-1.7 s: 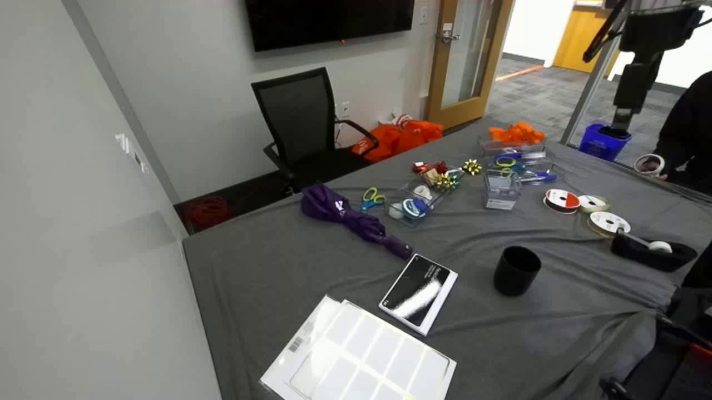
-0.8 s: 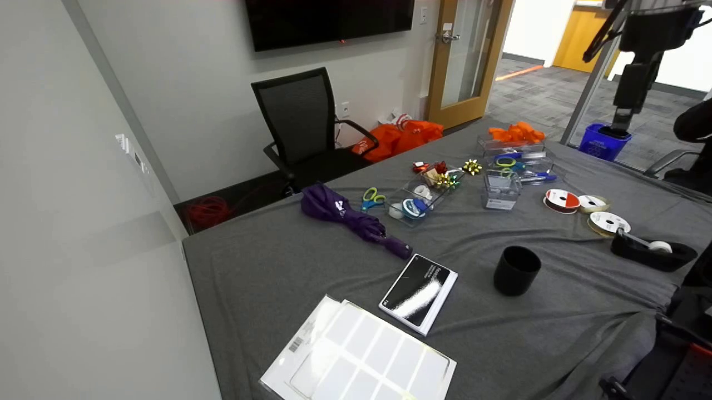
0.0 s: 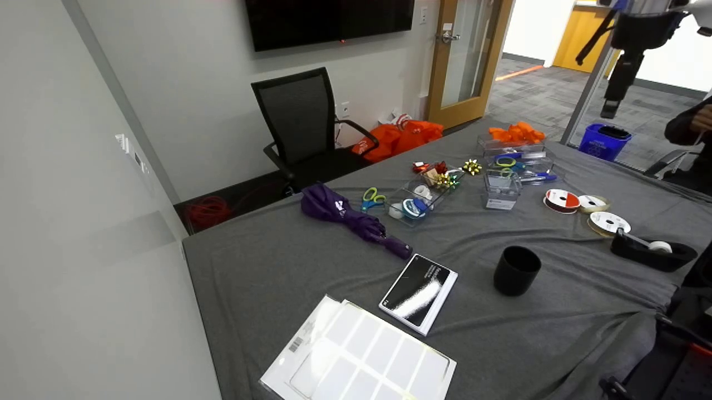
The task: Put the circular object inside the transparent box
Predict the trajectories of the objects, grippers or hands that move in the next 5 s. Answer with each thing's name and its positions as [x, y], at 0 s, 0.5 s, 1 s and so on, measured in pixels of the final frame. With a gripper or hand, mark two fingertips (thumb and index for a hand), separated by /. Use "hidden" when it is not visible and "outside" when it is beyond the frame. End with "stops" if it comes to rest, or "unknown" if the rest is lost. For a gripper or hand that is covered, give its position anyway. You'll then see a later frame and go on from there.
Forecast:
human hand: [708, 111]/[704, 120] [707, 94]/[706, 103] [706, 77]/[707, 87] [704, 71]/[708, 80] [695, 102]/[702, 111] [691, 123]/[700, 133] [695, 136]/[706, 148] [699, 144]/[708, 155] stops
gripper: [615, 96]/[607, 114] [584, 97]/[585, 117] [562, 90]/[567, 112] [560, 90]/[565, 112] [552, 100]/[558, 121] [548, 114]/[554, 134] [544, 126]/[552, 146] [544, 136]/[554, 155] [535, 143]/[547, 161] [531, 144]/[544, 161] [532, 150]/[539, 159]

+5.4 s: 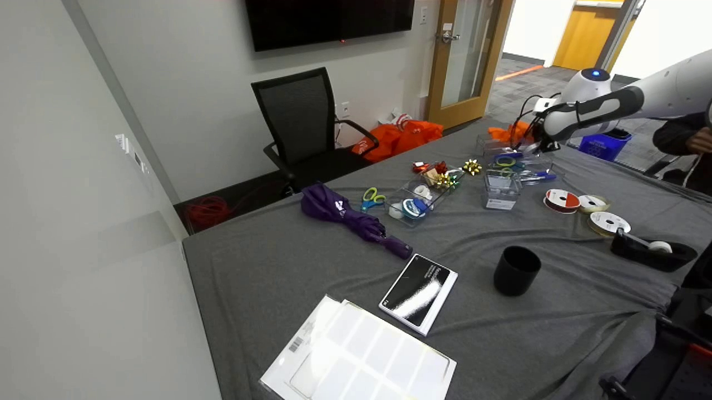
white ribbon spool: [532, 149] [534, 140] [517, 142] [515, 145] [509, 153] [505, 162] [511, 173] [511, 182] [503, 188] stops
human hand: [706, 130]/[710, 142] [708, 106]/[710, 116] [708, 98]/[710, 109] [681, 90]/[684, 104] [677, 86]/[682, 99] [688, 85]/[693, 97] [694, 88]/[699, 100] [696, 89]/[701, 100] [704, 85]/[708, 93] outside outside
gripper: [534, 148]/[537, 152] [535, 139]/[538, 144] [516, 142]/[520, 146] [516, 148]/[520, 152] [508, 152]/[513, 156] [503, 161]/[508, 165] [509, 176]/[515, 179] [507, 180]/[522, 187] [505, 170]/[533, 182] [526, 170]/[556, 182] [543, 172]/[572, 185]

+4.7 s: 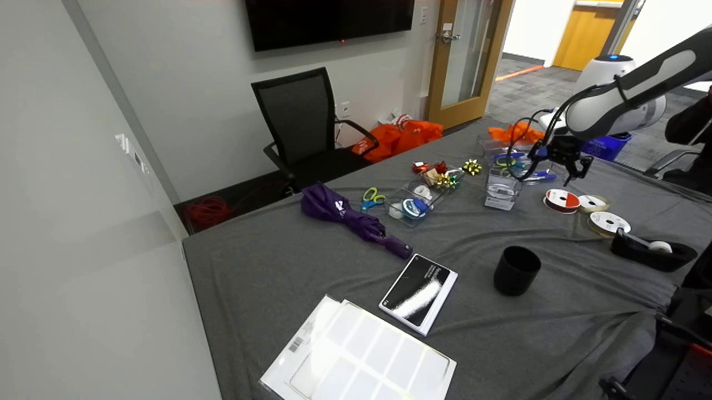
human hand: outside outside outside outside [700, 66]/[683, 76] [690, 69]/[676, 78] [682, 76]/[671, 84] [681, 81]/[671, 88] outside outside outside
gripper: [534, 172]/[565, 183] [541, 172]/[567, 188] [538, 175]/[562, 193] [541, 179]/[559, 200] [555, 180]/[562, 205] [574, 174]/[572, 199] [573, 174]/[571, 199] [579, 174]/[573, 198] [576, 182]/[569, 206] [574, 182]/[564, 204] [567, 187]/[558, 209]

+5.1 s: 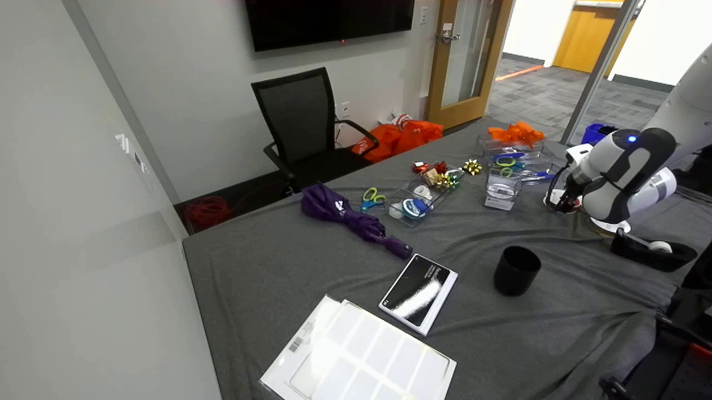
red ribbon spool: [562, 201] [561, 198] [565, 195] [565, 195] [559, 195] [544, 194] [526, 194] [518, 186] [532, 150] [533, 140] [519, 160]
human hand: outside outside outside [681, 73]/[671, 82] [681, 54]/[684, 68] [680, 35]/[685, 51] [678, 17]/[683, 34] [678, 9]/[682, 26] outside outside outside
gripper: [566, 188]/[558, 209] [563, 195]/[560, 204] [561, 196]/[561, 196] [563, 193]/[563, 194] [563, 192]/[562, 193] [552, 192]/[551, 193] [529, 192]/[529, 193] [526, 179]/[526, 179] [550, 134]/[550, 134] [541, 122]/[541, 122] [524, 149]/[524, 149]

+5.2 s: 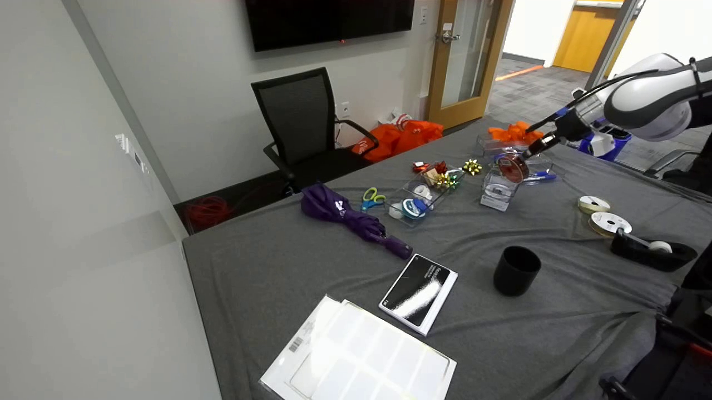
red ribbon spool: [513, 168] [505, 175] stops
human hand: outside outside outside [688, 50]/[675, 57] [676, 59]/[665, 67] [664, 62]/[652, 68] outside outside outside [710, 112]/[711, 122] [707, 113]/[710, 123]
gripper: [522, 158]/[522, 158] [516, 165]/[516, 165] [525, 165]/[520, 169] [561, 165]/[551, 176] [594, 168]/[584, 183] [585, 168]/[573, 182] [577, 162]/[562, 166] [566, 163]/[549, 163] [556, 167]/[536, 164] [539, 176]/[516, 169] [537, 185]/[515, 177]

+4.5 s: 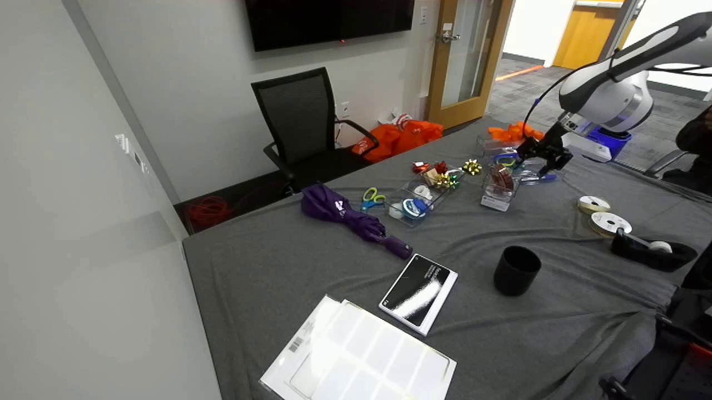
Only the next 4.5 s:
white ribbon spool: [497, 190] [498, 191] [499, 192] [499, 192] [497, 189] [495, 183] [505, 183] [537, 201] [558, 217] [555, 223]
red ribbon spool: [502, 179] [502, 179] [503, 180] [503, 180] [501, 176] [500, 169] [512, 167] [543, 184] [562, 203] [561, 213]
round transparent container: [501, 184] [501, 184] [502, 184] [503, 183] [501, 180] [500, 174] [511, 172] [543, 190] [560, 208] [558, 217]
gripper: [539, 175]/[516, 168] [537, 184]/[515, 176] [527, 187]/[517, 183] [520, 183]/[519, 183] [519, 181]/[518, 181] [516, 173]/[515, 173] [523, 168]/[522, 167] [561, 184]/[560, 184] [575, 198]/[574, 198] [574, 197]/[565, 197]

